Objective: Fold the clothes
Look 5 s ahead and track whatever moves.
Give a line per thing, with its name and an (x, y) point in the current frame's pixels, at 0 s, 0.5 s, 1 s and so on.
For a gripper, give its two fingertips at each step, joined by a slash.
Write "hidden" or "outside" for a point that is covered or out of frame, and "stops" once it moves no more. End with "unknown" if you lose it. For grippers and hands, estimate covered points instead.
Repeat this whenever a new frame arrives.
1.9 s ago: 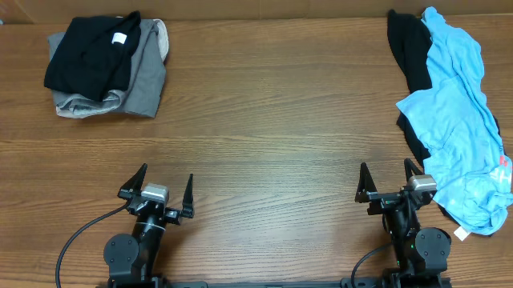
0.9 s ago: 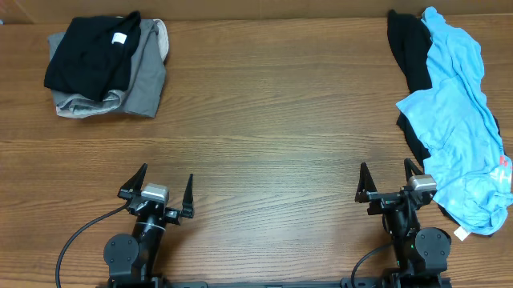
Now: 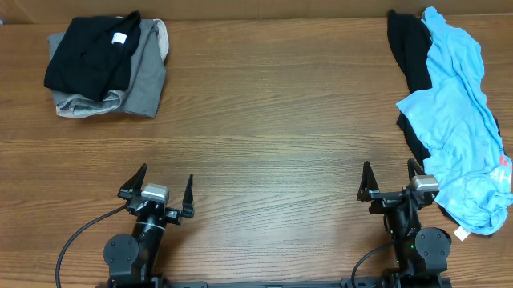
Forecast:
robot's left gripper: (148, 166)/(191, 175) (148, 166)/(191, 175) (146, 164)/(190, 173) (141, 152)/(187, 162) (142, 100)/(185, 107) (151, 89)/(190, 96) (157, 84)/(194, 91) (181, 85)/(216, 96) (212, 92)/(243, 106) (216, 93)/(246, 106) (216, 91)/(246, 104)
robot's right gripper: (366, 163)/(408, 160) (368, 162)/(410, 160) (373, 158)/(418, 156) (388, 154)/(438, 152) (388, 122)/(438, 122) (358, 99)/(399, 100) (428, 88)/(460, 105) (447, 130)/(475, 161) (498, 170)/(511, 210) (500, 178)/(511, 213) (491, 189)/(502, 218)

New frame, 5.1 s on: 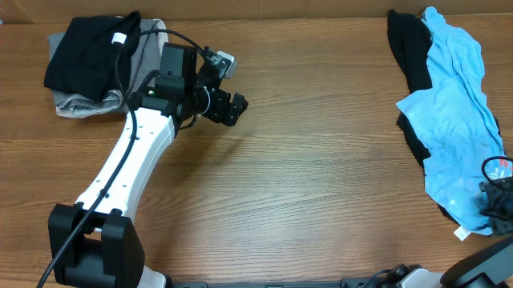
light blue t-shirt: (459, 128) (459, 128) (459, 128) (458, 125) (449, 111) (413, 101) (342, 102) (287, 131) (290, 133) (294, 130) (294, 130)
robot's left gripper: (216, 91)/(246, 104) (214, 90)/(244, 103) (213, 88)/(244, 102) (214, 84)/(243, 98) (210, 43)/(241, 57) (146, 22)/(182, 30) (115, 26)/(153, 31) (95, 21)/(140, 27) (101, 37)/(146, 44) (198, 70)/(226, 87) (227, 80)/(252, 100)
robot's right gripper: (489, 191)/(498, 219) (487, 195)/(494, 215) (481, 204)/(484, 213) (494, 192)/(494, 192) (498, 129)/(499, 129) (359, 87)/(359, 87) (275, 93)/(275, 93) (234, 137)/(234, 137) (292, 92)/(292, 92) (294, 69)/(297, 69) (311, 56)/(334, 65)

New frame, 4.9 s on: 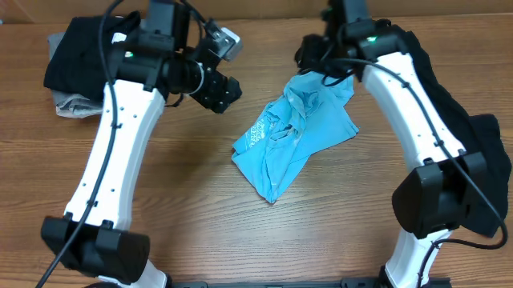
light blue t-shirt: (294, 130) (294, 130) (294, 130) (294, 130) (294, 128) (292, 114) (287, 110) (285, 108) (285, 108) (281, 100) (287, 82)
robot's left gripper: (215, 77)/(241, 95) (274, 97)/(295, 118) (296, 107)/(312, 131) (295, 114)/(304, 128) (283, 100)/(284, 100) (263, 38)/(263, 39) (254, 37)/(254, 37) (246, 34)/(246, 34) (246, 34)/(246, 34) (239, 31)/(239, 31) outside
robot's right gripper: (298, 58)/(317, 63) (365, 66)/(392, 84) (381, 70)/(409, 88) (382, 71)/(410, 88) (383, 73)/(408, 89) (343, 75)/(367, 86) (277, 79)/(301, 80) (270, 112)/(292, 107) (265, 126)/(278, 121) (272, 131)/(272, 131) (349, 51)/(349, 50)

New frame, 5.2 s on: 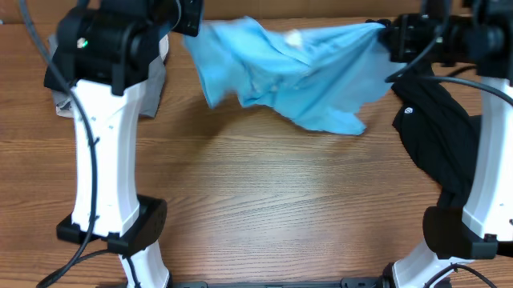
light blue t-shirt: (295, 72) (323, 101) (325, 102) (325, 102) (326, 101) (319, 78) (310, 62) (296, 94) (285, 124) (285, 122) (281, 125)
robot's left gripper: outside (198, 30)/(206, 33) (240, 86)/(256, 98) (271, 101)/(280, 117) (276, 106)/(277, 106) (232, 59)/(232, 59) outside outside outside outside outside/(204, 5)
robot's right gripper: (382, 39)/(382, 39) (390, 46)/(391, 46) (393, 47)/(393, 47) (394, 47)/(394, 47) (395, 48)/(395, 48) (409, 44)/(409, 44) (477, 36)/(477, 36) outside outside (441, 25)/(441, 25) (395, 19)/(408, 21)

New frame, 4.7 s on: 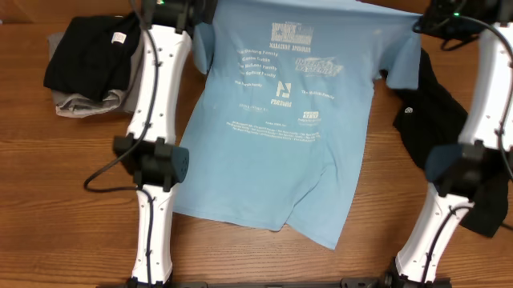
light blue t-shirt: (285, 116) (278, 132) stops
long black garment: (446, 130) (446, 130) (446, 130) (446, 130) (447, 129) (458, 130) (474, 138) (478, 142) stops
robot's left gripper: outside outside (180, 5)/(221, 13) (194, 18)/(236, 24) (209, 25)/(249, 33) (210, 27)/(250, 35) (216, 28)/(256, 37) (214, 36)/(254, 45) (202, 21)/(249, 34) (192, 24)/(241, 37) (200, 36)/(243, 47)
robot's right gripper: (420, 23)/(420, 23) (375, 13)/(409, 18) (416, 54)/(449, 70) (416, 90)/(424, 95) (407, 104)/(411, 106) (447, 103)/(450, 105) (457, 101)/(474, 123) (476, 52)/(498, 83) (450, 41)/(479, 69) (405, 33)/(441, 46) (379, 47)/(411, 55)

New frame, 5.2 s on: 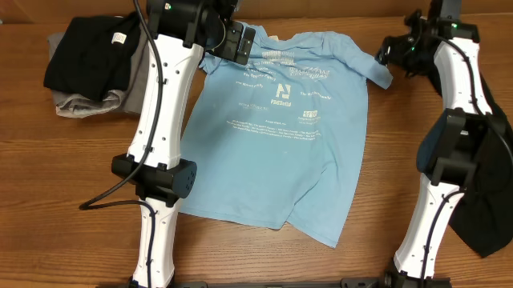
light blue t-shirt: (278, 132) (278, 132) (285, 134) (311, 138) (316, 139) (316, 139) (316, 139) (316, 139) (315, 139) (313, 138) (310, 138)
robot's left gripper: (203, 39)/(245, 50) (204, 39)/(246, 50) (204, 39)/(246, 50) (217, 52)/(256, 63) (220, 79)/(255, 90) (198, 43)/(244, 54) (185, 83)/(232, 92) (191, 131)/(231, 135) (185, 165)/(215, 164) (198, 167)/(200, 167) (186, 135)/(186, 135)
robot's right gripper: (377, 58)/(403, 64) (376, 72)/(388, 75) (415, 90)/(415, 90) (475, 115)/(478, 119) (464, 100)/(492, 125) (480, 72)/outside (448, 122)/(490, 150) (421, 142)/(457, 167) (423, 137)/(459, 161) (425, 135)/(460, 159) (427, 130)/(461, 152)

